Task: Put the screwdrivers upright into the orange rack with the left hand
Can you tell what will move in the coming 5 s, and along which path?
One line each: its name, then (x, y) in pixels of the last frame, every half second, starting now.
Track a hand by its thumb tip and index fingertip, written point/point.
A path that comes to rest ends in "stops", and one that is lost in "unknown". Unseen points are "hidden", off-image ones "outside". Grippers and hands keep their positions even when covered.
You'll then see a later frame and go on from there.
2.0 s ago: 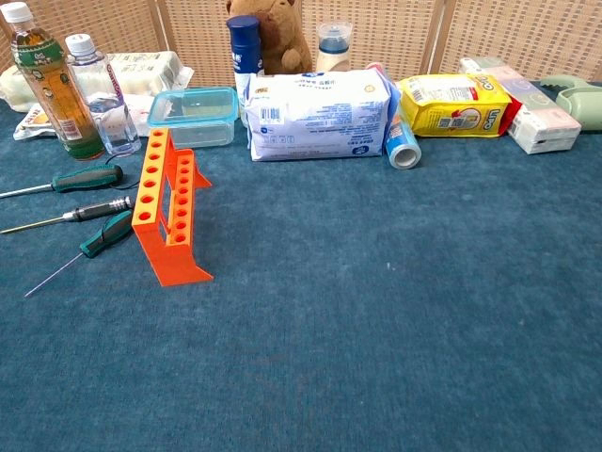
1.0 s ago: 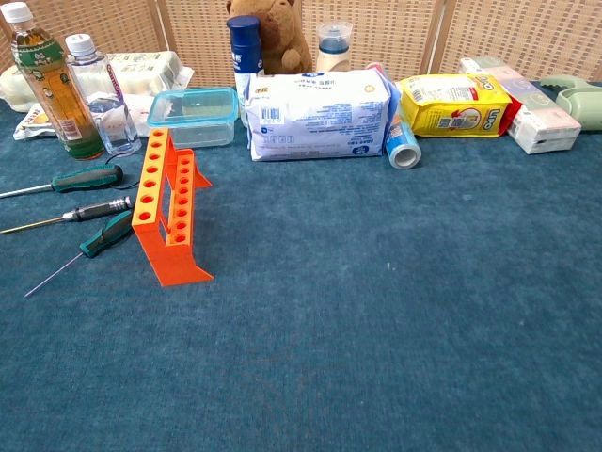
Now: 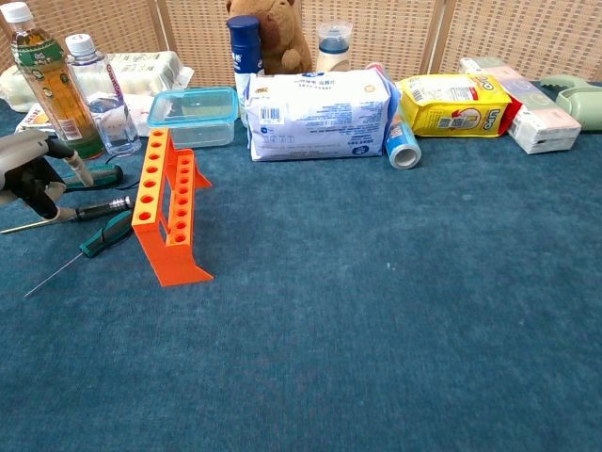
black and silver screwdriver: (85, 213) (85, 213) (85, 213) (85, 211) (81, 177) (49, 119) (25, 90) (39, 102) (46, 107) (45, 113) (49, 117)
left robot hand: (73, 214)/(90, 184) (86, 220)/(102, 194) (95, 219)/(110, 200) (96, 214)/(111, 203) (81, 181)/(95, 163) (37, 121)/(59, 105) (6, 87)/(21, 54) (2, 91)/(34, 60) (12, 100)/(46, 70) (17, 110)/(50, 81) (26, 116)/(58, 89)

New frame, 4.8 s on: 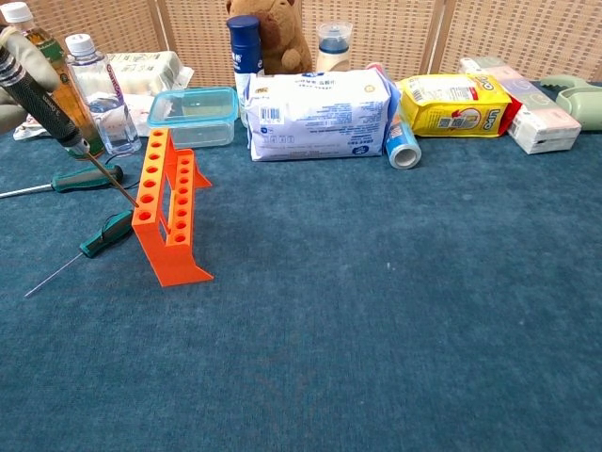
black and silver screwdriver: (47, 115) (52, 119) (61, 126) (86, 142) (116, 165) (126, 172) (145, 186) (152, 191) stops
left robot hand: (23, 113)/(56, 86) (31, 120)/(62, 94) (44, 130)/(73, 104) (71, 144)/(97, 122) (104, 168)/(128, 148) (114, 174)/(136, 155) (117, 176)/(146, 147) (115, 165)/(149, 127) (104, 170)/(147, 75) (119, 185)/(173, 57) (171, 187)/(216, 72)

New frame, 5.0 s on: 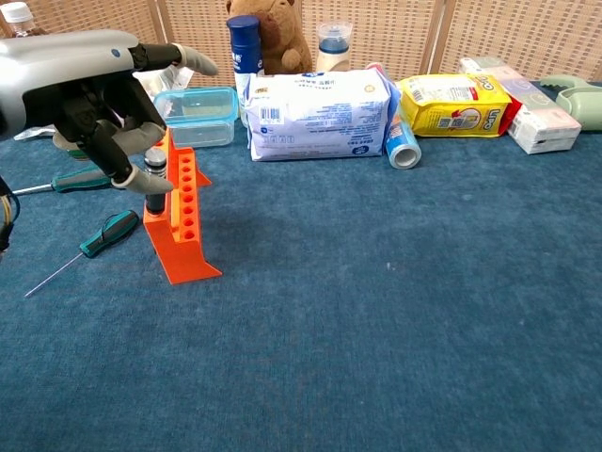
black and silver screwdriver: (155, 189) (157, 184) (157, 183) (157, 183) (157, 183) (157, 183) (157, 183) (157, 183) (157, 183) (155, 183) (143, 186)
left robot hand: (171, 187)/(216, 72) (137, 165)/(177, 50) (128, 150)/(182, 55) (129, 156)/(172, 91) (174, 118)/(171, 106) (202, 106)/(166, 112) (202, 139)/(162, 119) (243, 146)/(198, 125) (269, 164)/(223, 140) (262, 174)/(218, 148) (229, 161)/(189, 136)

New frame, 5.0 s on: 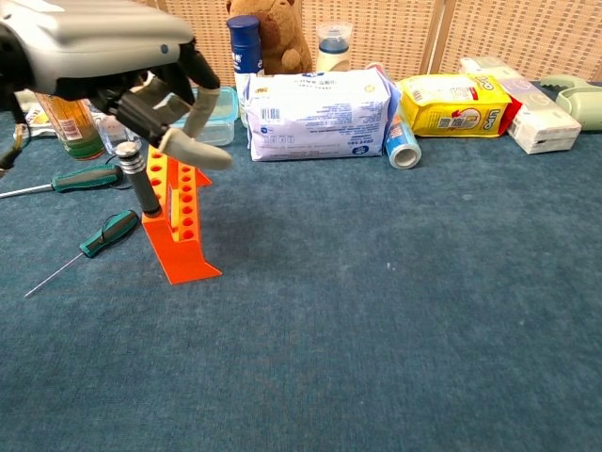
left robot hand: (229, 161)/(189, 136) (202, 59)/(169, 42) (26, 89)/(0, 61) (0, 89)/(13, 29) (0, 105)/(32, 43) (20, 151)/(54, 99) (50, 170)/(73, 132) (67, 179)/(83, 146) (82, 187)/(94, 155) (100, 191)/(107, 158) (98, 187)/(103, 163)

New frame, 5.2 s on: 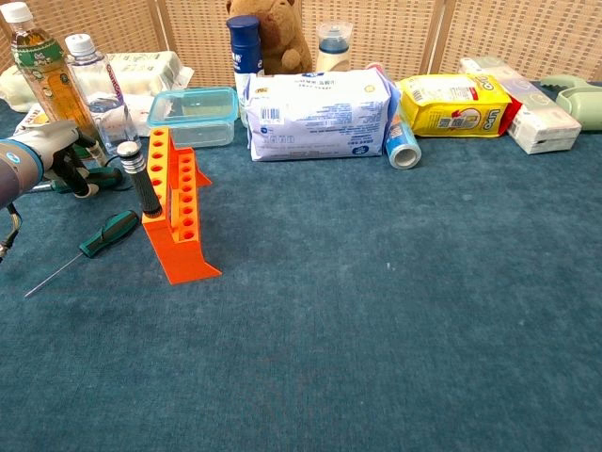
large green screwdriver: (77, 182) (83, 158) (71, 89) (56, 40) (47, 38) (71, 70) (58, 60) (59, 59) (62, 64) (66, 69) (76, 77)
left robot hand: (97, 187)/(103, 164) (97, 165)/(105, 138) (56, 89)/(76, 64) (27, 26)/(45, 0) (0, 17)/(33, 0) (11, 41)/(51, 2) (3, 32)/(40, 1) (9, 32)/(44, 0) (14, 39)/(51, 5) (19, 47)/(58, 13) (35, 56)/(71, 26)

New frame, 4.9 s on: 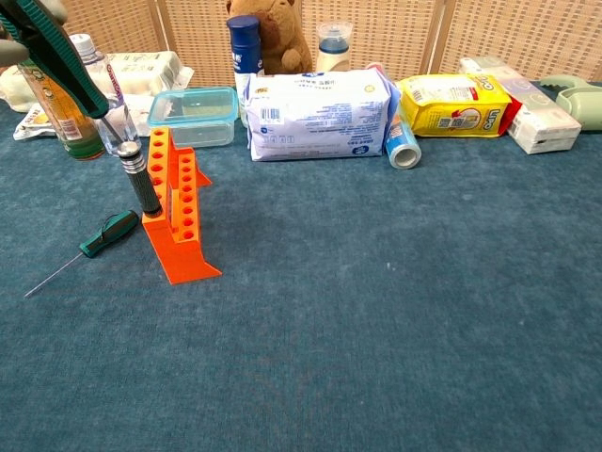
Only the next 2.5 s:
large green screwdriver: (71, 73) (100, 94) (120, 112) (125, 119) (137, 135) (146, 147)
left robot hand: (26, 51)/(64, 20) (69, 78)/(100, 49) (95, 101)/(125, 75) (102, 108)/(132, 83) (98, 116)/(130, 70) (95, 121)/(128, 59)

